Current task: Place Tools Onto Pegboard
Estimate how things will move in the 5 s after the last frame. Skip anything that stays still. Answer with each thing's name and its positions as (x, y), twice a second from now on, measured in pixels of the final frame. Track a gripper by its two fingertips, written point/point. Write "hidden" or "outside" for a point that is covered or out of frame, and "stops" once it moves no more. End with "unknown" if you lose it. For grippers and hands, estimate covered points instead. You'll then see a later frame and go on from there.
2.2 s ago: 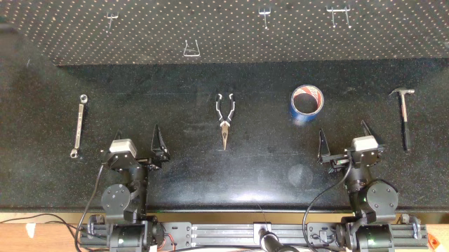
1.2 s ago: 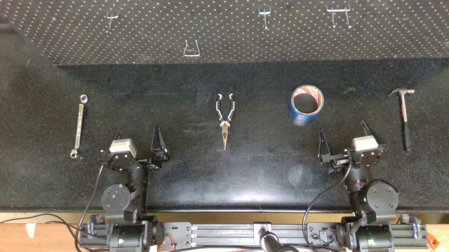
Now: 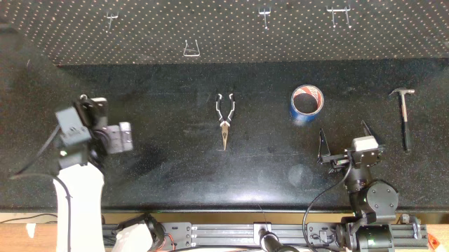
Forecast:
silver ring wrench: (79, 126) (79, 126) (79, 126) (79, 126) (79, 126) (80, 126) (82, 122) (93, 97) (117, 72) (114, 66) (116, 56)
left gripper: (90, 132)/(126, 129) (84, 125)/(115, 123) (78, 118)/(104, 118) (75, 113)/(98, 115) (75, 113)/(98, 115) (76, 113)/(96, 115) (79, 111)/(86, 112) (89, 93)/(96, 92) (114, 69)/(121, 67) (110, 63)/(117, 61) (104, 61)/(121, 58)

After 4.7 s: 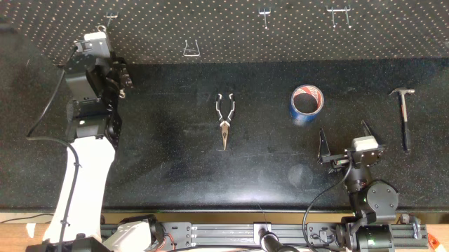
silver ring wrench: (112, 63) (118, 51) (124, 41) stops
black and white needle-nose pliers: (225, 120) (225, 120) (225, 120) (225, 120) (225, 120) (225, 120) (225, 120) (225, 120) (225, 120) (225, 119) (218, 104)
left gripper: (109, 61)/(116, 59) (101, 61)/(124, 57) (105, 64)/(140, 60) (152, 85)/(186, 83) (198, 105)/(231, 105) (208, 109)/(240, 109) (208, 110)/(239, 110) (209, 110)/(240, 110) (210, 109)/(241, 109) (214, 108)/(236, 108) (209, 93)/(226, 92)

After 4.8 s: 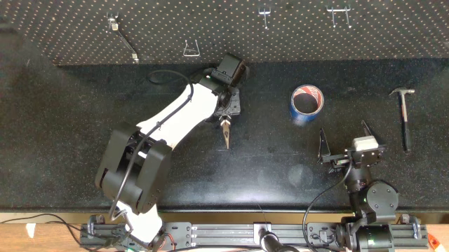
black and white needle-nose pliers: (225, 118) (208, 83) (191, 47) (182, 28) (184, 36) (185, 42) stops
left gripper: (216, 108)/(234, 107) (198, 71)/(216, 69) (180, 33)/(197, 31) (170, 14)/(188, 10) (167, 20)/(196, 16) (141, 58)/(181, 51) (111, 116)/(151, 106) (118, 128)/(156, 121) (121, 131)/(159, 124) stops
right gripper: (321, 127)/(363, 120) (321, 127)/(363, 120) (321, 127)/(363, 120) (321, 127)/(363, 120) (321, 127)/(363, 120) (321, 127)/(363, 120) (321, 127)/(363, 120) (321, 127)/(363, 120) (321, 127)/(363, 120) (322, 127)/(363, 119) (319, 115)/(361, 108)

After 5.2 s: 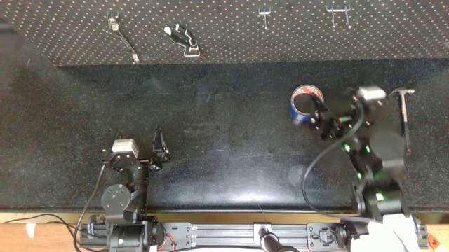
blue tape roll: (307, 103) hidden hidden hidden (279, 32) (267, 23) (265, 26) stops
right gripper: (311, 94)/(353, 87) (284, 103)/(319, 96) (283, 109)/(318, 102) (285, 98)/(315, 90) (262, 40)/(293, 29) (249, 31)/(282, 24) (240, 52)/(282, 39) (340, 108)/(379, 106) (381, 135)/(411, 133) (391, 141)/(413, 138) (400, 139)/(410, 137)

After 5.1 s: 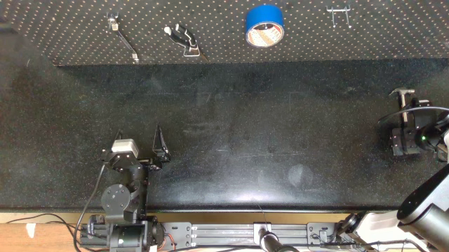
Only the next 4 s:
hammer with black handle: (404, 118) (415, 94) (400, 75) (368, 61) (342, 47) (339, 35) (337, 30) stops
right gripper: (402, 139)/(410, 137) (409, 121)/(417, 121) (394, 104)/(402, 105) (364, 88)/(372, 89) (336, 81)/(348, 80) (320, 111)/(351, 98) (316, 124)/(355, 112) (318, 125)/(359, 117) (320, 127)/(361, 118)

